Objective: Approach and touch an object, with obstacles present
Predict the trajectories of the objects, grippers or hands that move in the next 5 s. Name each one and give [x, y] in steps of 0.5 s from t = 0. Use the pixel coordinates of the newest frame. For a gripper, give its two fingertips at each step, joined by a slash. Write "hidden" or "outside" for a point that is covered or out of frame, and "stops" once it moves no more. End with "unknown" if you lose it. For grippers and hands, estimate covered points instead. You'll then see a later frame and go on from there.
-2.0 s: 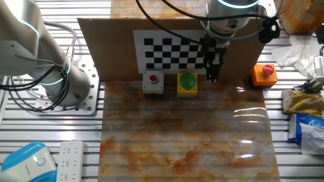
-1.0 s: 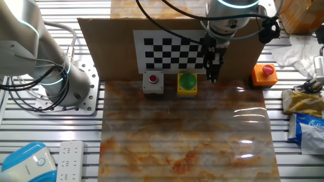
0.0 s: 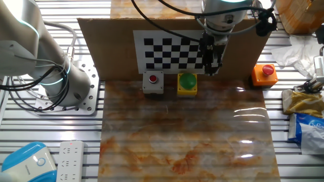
gripper: [206, 62]/[208, 73] [207, 67]/[207, 68] [206, 67]/[206, 67] [205, 62]/[205, 62] [205, 59]/[205, 59] [204, 52]/[204, 52] [206, 42]/[206, 42] [205, 34]/[205, 34] [208, 25]/[208, 25] [214, 16]/[214, 16] [218, 10]/[218, 10]

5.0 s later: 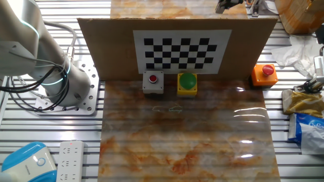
gripper: [218, 10]/[218, 10] [219, 8]/[219, 8] [219, 7]/[219, 7] [220, 7]/[220, 7] [219, 8]/[219, 8] [219, 8]/[219, 8] [220, 7]/[220, 7] [219, 3]/[219, 3] outside outside outside

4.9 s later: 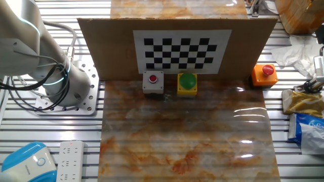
gripper: outside outside outside [184, 2]/[184, 2] [182, 7]/[182, 7] [182, 8]/[182, 8] [182, 8]/[182, 8] [182, 7]/[182, 7] [181, 8]/[181, 8] [181, 12]/[181, 12] [184, 15]/[184, 15]

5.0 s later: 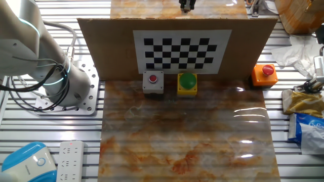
gripper: [184, 15]/[184, 15] [186, 22]/[186, 22] [187, 29]/[187, 29] [187, 33]/[187, 33] [188, 35]/[188, 35] [189, 37]/[189, 37] [188, 40]/[188, 40] [188, 40]/[188, 40] stops

